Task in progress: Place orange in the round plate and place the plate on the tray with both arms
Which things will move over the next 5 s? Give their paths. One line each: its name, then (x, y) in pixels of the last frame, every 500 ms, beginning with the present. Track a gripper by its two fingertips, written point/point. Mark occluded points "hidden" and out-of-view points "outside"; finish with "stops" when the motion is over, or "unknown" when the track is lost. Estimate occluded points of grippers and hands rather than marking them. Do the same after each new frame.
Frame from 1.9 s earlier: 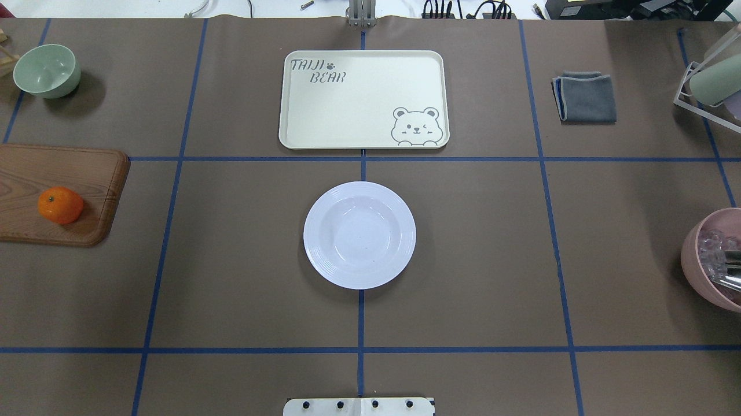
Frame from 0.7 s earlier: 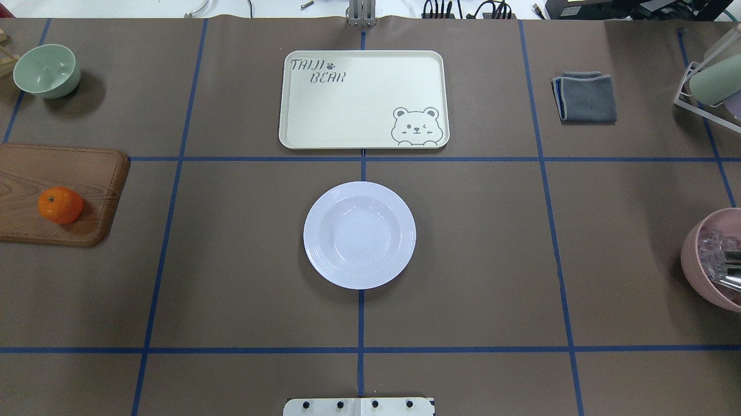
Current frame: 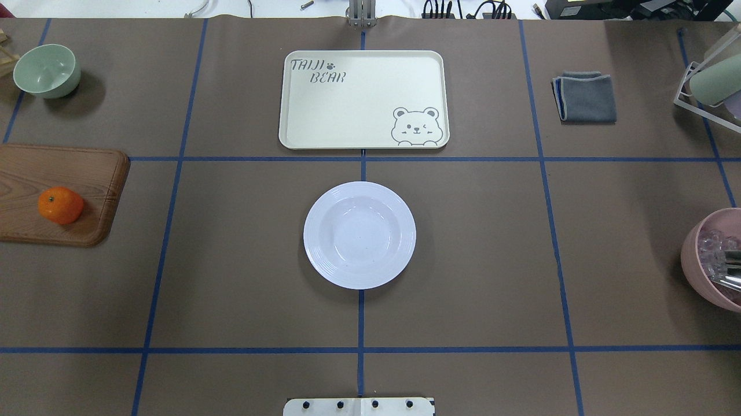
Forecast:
orange: (60, 205) (60, 205) (60, 205) (60, 205) (60, 205) (60, 205) (60, 205) (62, 205) (89, 194) (158, 190) (258, 210)
robot's left gripper: outside outside outside outside outside/(35, 177) (22, 188)/(67, 192) (35, 200)/(78, 204) (43, 200)/(81, 204) (61, 198)/(94, 200) (151, 182)/(185, 179) (276, 213)/(311, 209)

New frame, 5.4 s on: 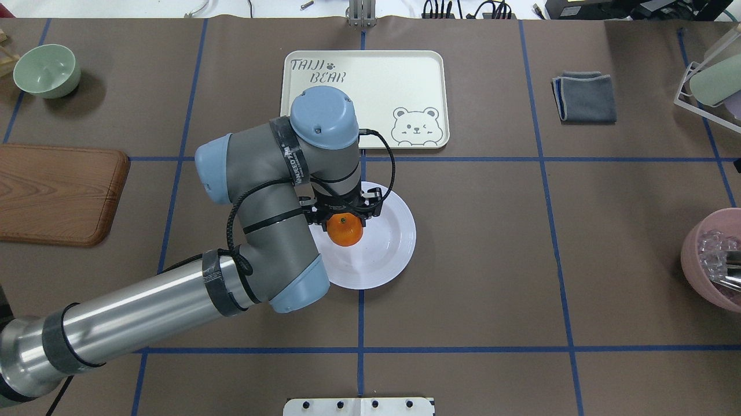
orange: (344, 228) (351, 233) (358, 238) stops
robot's left gripper: (326, 225)/(360, 221) (338, 228)/(370, 225) (340, 234)/(372, 231) (336, 235)/(378, 232) (314, 212)/(359, 207) (245, 188)/(292, 186) (202, 158)/(249, 153) (175, 142)/(223, 135) (163, 130)/(212, 122) (157, 125)/(206, 117) (151, 129)/(200, 121)
robot's right gripper: (740, 170)/outside (740, 170)/outside (729, 170)/outside (694, 166)/(735, 160) (621, 153)/(659, 156) (546, 168)/(582, 171) (504, 167)/(537, 174) (473, 182)/(505, 192) (428, 207)/(456, 224) (410, 218)/(431, 242) (407, 228)/(425, 253)

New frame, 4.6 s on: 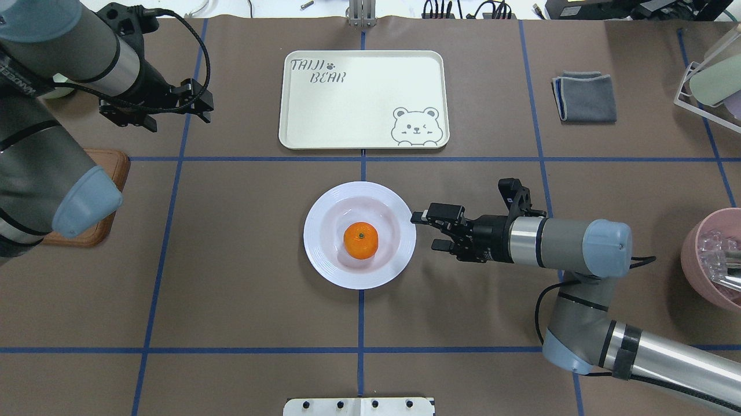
orange: (361, 240) (361, 240) (358, 239) (348, 232) (335, 219) (329, 210) (333, 174) (344, 120) (362, 86) (369, 74) (364, 75)
round white plate: (360, 235) (360, 235) (357, 233) (349, 230) (341, 226) (337, 221) (341, 186) (351, 132) (366, 97) (370, 83) (365, 86)
robot's left gripper: (156, 126)/(206, 118) (150, 129)/(199, 121) (145, 132)/(195, 125) (144, 133)/(193, 127) (142, 132)/(192, 126) (141, 130)/(191, 124) (129, 117)/(179, 112) (100, 98)/(152, 94) (72, 94)/(126, 90) (65, 97)/(119, 93) (64, 97)/(119, 94)
robot's right gripper: (411, 219)/(431, 244) (406, 229)/(423, 254) (390, 228)/(408, 251) (384, 231)/(396, 246) (382, 236)/(384, 239) (378, 228)/(379, 230) (381, 201)/(382, 202) (387, 148)/(387, 149) (393, 115)/(394, 117) (392, 105)/(393, 107) (385, 114)/(385, 116)

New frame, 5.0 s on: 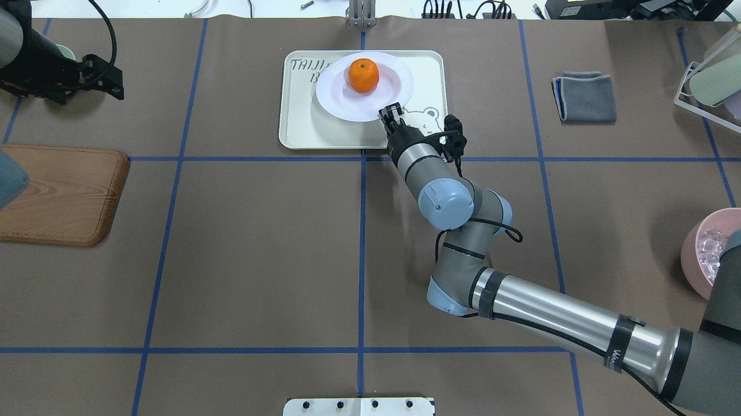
robot's left gripper: (64, 97)/(119, 94) (65, 99)/(119, 95) (52, 104)/(106, 103) (5, 103)/(60, 111) outside outside outside outside outside outside outside
robot's right gripper: (385, 114)/(385, 116) (382, 122)/(389, 150) (389, 131)/(407, 162) (433, 104)/(463, 130) (566, 109)/(605, 117) (708, 145)/outside outside outside outside outside outside

